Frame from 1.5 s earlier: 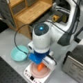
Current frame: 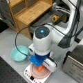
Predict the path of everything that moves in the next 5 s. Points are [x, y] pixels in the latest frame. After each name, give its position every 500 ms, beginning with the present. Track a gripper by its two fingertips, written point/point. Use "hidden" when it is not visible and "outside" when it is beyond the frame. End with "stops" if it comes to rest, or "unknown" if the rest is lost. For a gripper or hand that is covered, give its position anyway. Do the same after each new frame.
orange toy carrot: [41, 67] [41, 67] [40, 68] [41, 65] [41, 65] [43, 63] [45, 61] [47, 56] [49, 49] [50, 44] [52, 38]
gripper: [38, 60]/[47, 68] [40, 63]/[43, 66] [40, 62]/[43, 66] [40, 60]/[44, 63] [41, 59]/[44, 62] [42, 56]/[46, 59] [41, 56]/[46, 57] [42, 51]/[48, 51] [44, 46]/[49, 45] [44, 42]/[48, 40] [45, 38]/[48, 35]

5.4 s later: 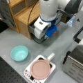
orange toy carrot: [53, 33] [57, 26] [51, 22] [46, 25] [44, 25] [42, 25] [41, 30] stops
gripper: [47, 33]/[50, 30] [51, 26]/[54, 23] [45, 23]/[48, 20] [41, 25]/[44, 23] [37, 26]/[40, 24] [37, 25]/[40, 23] [36, 26]/[42, 21] [37, 25]/[44, 20] [42, 25]/[51, 21] [51, 25]/[62, 24] [56, 27]/[68, 30]

